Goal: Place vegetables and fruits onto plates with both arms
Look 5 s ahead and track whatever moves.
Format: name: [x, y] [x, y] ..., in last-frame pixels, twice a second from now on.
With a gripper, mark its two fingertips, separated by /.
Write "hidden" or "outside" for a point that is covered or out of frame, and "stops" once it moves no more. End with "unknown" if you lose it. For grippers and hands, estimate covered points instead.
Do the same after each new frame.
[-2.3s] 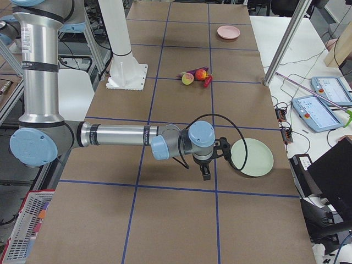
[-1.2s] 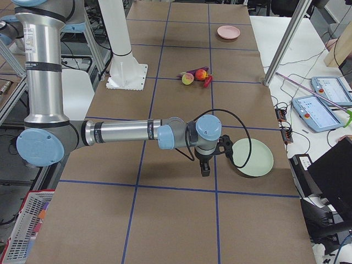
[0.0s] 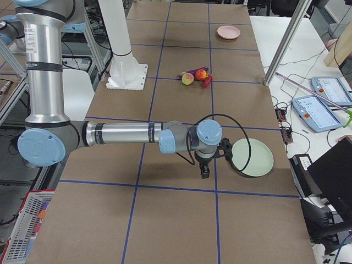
robot's left gripper: outside [196, 1]/[197, 3] [200, 6]/[201, 8] [204, 13]/[205, 15] [203, 16]/[205, 18] stops
robot's right gripper: [199, 150]/[203, 168] [199, 131]/[201, 148] [202, 106]/[203, 121] [201, 84]/[200, 97] [197, 71]/[197, 83] [192, 68]/[193, 78] [190, 69]/[193, 79] [188, 71]/[192, 81] [188, 72]/[193, 81] stops

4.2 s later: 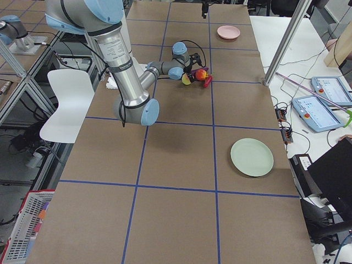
yellow-pink peach: [188, 79] [188, 79] [188, 79] [195, 79] [216, 91] [229, 111] [238, 133] [247, 154] [243, 156] [240, 158] [240, 159]
robot's left gripper: [202, 17]/[204, 19] [202, 17]/[204, 19] [203, 17]/[205, 19] [205, 24]/[208, 26] [204, 36]/[208, 39] [198, 50]/[202, 54] [191, 60]/[194, 65] [188, 64]/[189, 70] [189, 71]/[190, 78] [191, 70]/[192, 78] [191, 68]/[192, 76]
robot's right gripper: [188, 72]/[192, 81] [187, 73]/[191, 82] [187, 75]/[190, 83] [195, 74]/[197, 83] [215, 82]/[216, 93] [236, 112]/[235, 124] [246, 139]/[245, 151] [248, 148]/[247, 160] stops

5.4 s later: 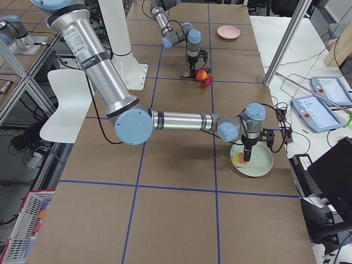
purple eggplant: [196, 73] [197, 71] [201, 61] [208, 49] [217, 37] [224, 29] [226, 30] [228, 31] stops
robot's left gripper: [191, 69]/[192, 77] [192, 72]/[192, 75] [195, 64]/[196, 67] [202, 48]/[203, 51] [212, 36]/[214, 39] [221, 30]/[223, 33] [224, 29]/[226, 32] [221, 27]/[225, 32] stops
robot's right gripper: [246, 146]/[246, 160] [246, 145]/[246, 159] [247, 144]/[246, 158] [246, 125]/[245, 138] [231, 96]/[227, 110] [217, 82]/[213, 95] [210, 74]/[205, 86] [205, 66]/[200, 77] [206, 63]/[201, 74] [202, 67]/[196, 76] [203, 67]/[197, 77]

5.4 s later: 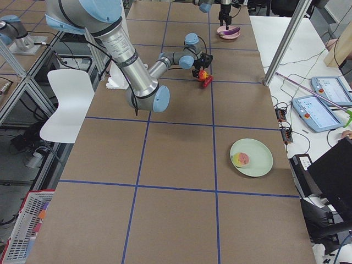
red pomegranate: [201, 76] [201, 75] [202, 76] [220, 88] [237, 103] [255, 137] [259, 150] [262, 158] [264, 161] stops
red chili pepper: [208, 81] [208, 81] [208, 81] hidden hidden [208, 81] [208, 81] [208, 81] [208, 81] [208, 81] [213, 70]
robot's left gripper: [221, 27]/[226, 30] [221, 27]/[226, 30] [221, 29]/[226, 33] [218, 41]/[223, 45] [211, 53]/[219, 56] [208, 60]/[217, 63] [205, 65]/[215, 68] [203, 72]/[213, 75] [204, 78]/[215, 81] [204, 81]/[214, 83] [208, 82]/[212, 83]
robot's right gripper: [204, 68]/[198, 78] [204, 70]/[199, 79] [204, 70]/[200, 77] [218, 71]/[213, 79] [239, 97]/[236, 106] [256, 131]/[253, 140] [261, 140]/[257, 151] [261, 141]/[258, 153] [261, 136]/[258, 148] [256, 127]/[253, 140] [255, 127]/[252, 139]

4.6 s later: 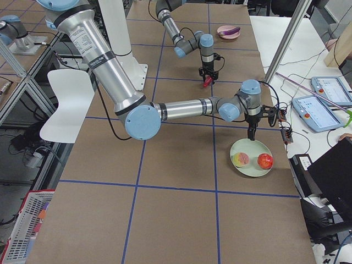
red chili pepper: [208, 81] [214, 66] [221, 52] [227, 38] [225, 26] [224, 22] [223, 29] stops
robot's left gripper: [205, 81]/[213, 84] [210, 80]/[213, 81] [222, 61]/[226, 62] [226, 38]/[229, 40] [224, 22]/[226, 24] [222, 22]/[223, 24] [222, 23]/[225, 26] [222, 17]/[226, 22] [211, 11]/[213, 15] [199, 3]/[199, 7] outside/[191, 2]
robot's right gripper: [256, 127]/[253, 140] [255, 126]/[252, 139] [247, 120]/[244, 134] [227, 115]/[224, 130] [219, 115]/[216, 129] [218, 114]/[215, 129] [217, 115]/[214, 130] [218, 114]/[215, 129] [214, 121]/[213, 138] [208, 139]/[209, 158] [194, 147]/[195, 165]

